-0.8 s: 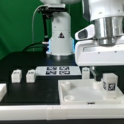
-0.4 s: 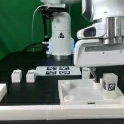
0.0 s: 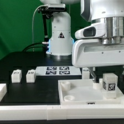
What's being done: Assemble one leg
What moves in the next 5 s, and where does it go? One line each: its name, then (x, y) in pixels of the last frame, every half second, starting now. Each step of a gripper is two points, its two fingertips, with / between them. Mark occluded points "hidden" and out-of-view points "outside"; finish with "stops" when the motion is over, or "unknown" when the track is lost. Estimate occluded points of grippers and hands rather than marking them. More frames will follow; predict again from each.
gripper: (99, 82)/(121, 81) (105, 82)/(115, 81) (103, 81)/(113, 82) (105, 81)/(111, 83) (105, 81)/(111, 83) (99, 81)/(120, 83) (99, 82)/(122, 82) (104, 82)/(116, 82) (104, 82)/(115, 82) (105, 82)/(114, 83) (108, 80)/(113, 82)

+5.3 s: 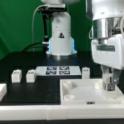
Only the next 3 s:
white table leg with markers: (109, 86) (110, 86) (110, 86) (110, 86) (109, 86) (109, 86) (96, 86)
white square tabletop: (90, 92) (90, 92) (90, 92) (90, 92) (90, 91) (90, 91) (80, 90)
gripper: (109, 80)/(114, 82) (103, 80)/(121, 83) (100, 80)/outside (98, 82)/(121, 81) (104, 82)/(114, 81) (103, 81)/(114, 82) (90, 80)/(99, 82)

